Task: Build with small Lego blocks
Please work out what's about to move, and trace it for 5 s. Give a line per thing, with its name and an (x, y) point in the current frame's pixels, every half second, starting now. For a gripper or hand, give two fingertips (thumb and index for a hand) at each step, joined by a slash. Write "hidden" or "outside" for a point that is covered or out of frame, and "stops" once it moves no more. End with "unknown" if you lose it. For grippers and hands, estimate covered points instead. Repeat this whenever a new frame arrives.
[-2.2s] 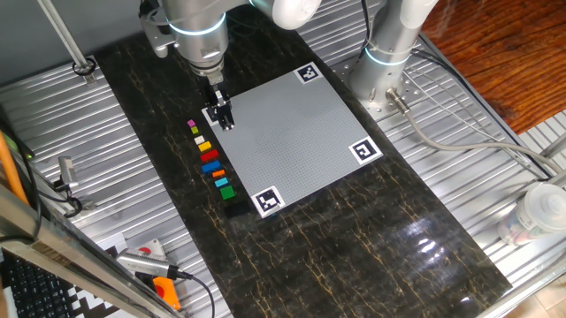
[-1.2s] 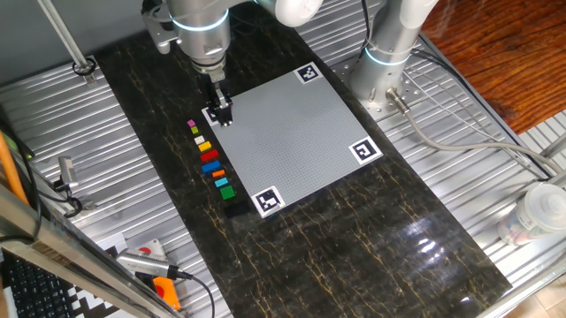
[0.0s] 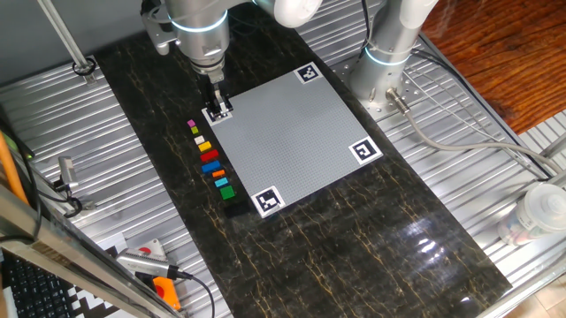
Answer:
human hand: outside outside outside outside (11, 298)/(23, 291) (23, 310)/(40, 308) outside outside outside outside outside

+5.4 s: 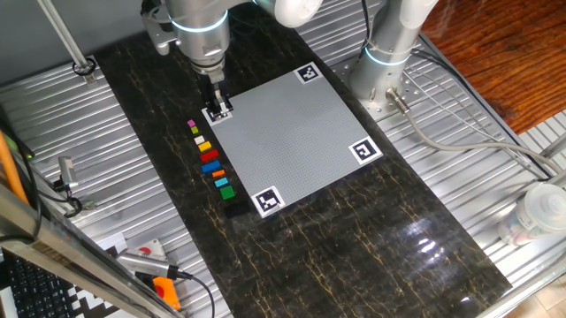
gripper: (218, 116)/(218, 116) (218, 117)/(218, 117) (219, 117)/(219, 117) (224, 115)/(224, 115) (227, 115)/(227, 115) (228, 114)/(228, 114) (225, 112)/(225, 112) (220, 109)/(220, 109) (213, 108)/(213, 108) stops

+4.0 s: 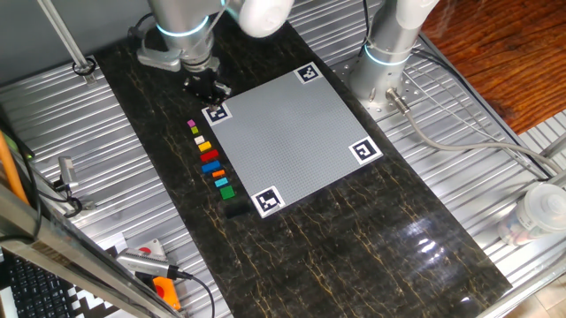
gripper: (213, 108)/(213, 108) (209, 109)/(209, 109) (209, 109)/(209, 109) (209, 108)/(209, 108) (209, 109)/(209, 109) (206, 108)/(206, 108) (201, 109)/(198, 109) stops

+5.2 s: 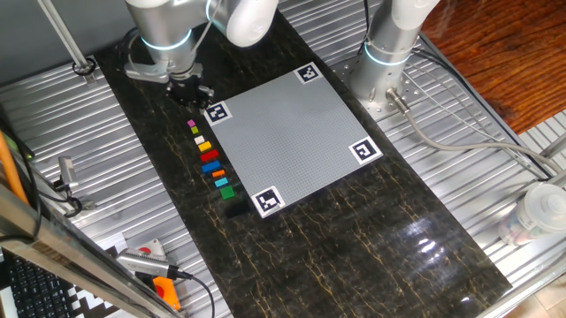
gripper: (200, 111)/(194, 110) (200, 111)/(194, 109) (200, 111)/(194, 109) (200, 110)/(194, 108) (200, 110)/(194, 108) (200, 110)/(194, 108) (199, 109)/(192, 107) (195, 114)/(184, 109) (193, 117)/(182, 112) stops

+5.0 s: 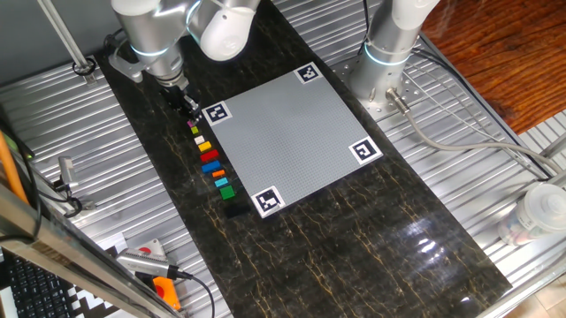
pink Lego brick: (191, 124) (191, 124) (190, 123) (188, 123) (188, 123) (188, 123) (188, 122) (188, 120) (191, 117) (198, 116) (206, 117)
gripper: (193, 121)/(183, 115) (193, 122)/(183, 116) (193, 123)/(183, 116) (191, 122)/(185, 118) (190, 122)/(186, 118) (190, 122)/(186, 118) (190, 121)/(186, 119) (189, 121)/(186, 119) (192, 116)/(189, 113) (199, 115)/(196, 112) (206, 117)/(204, 114)

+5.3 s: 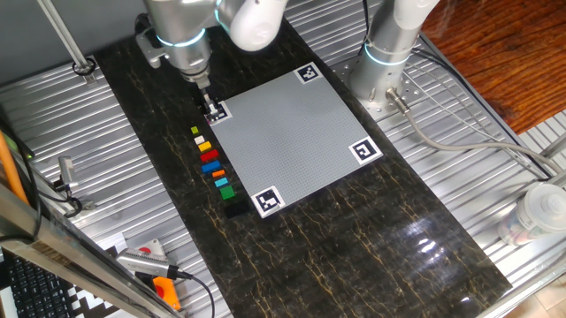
pink Lego brick: (210, 117) (210, 118) (210, 118) (210, 119) (215, 120) (218, 121) (219, 122) stops

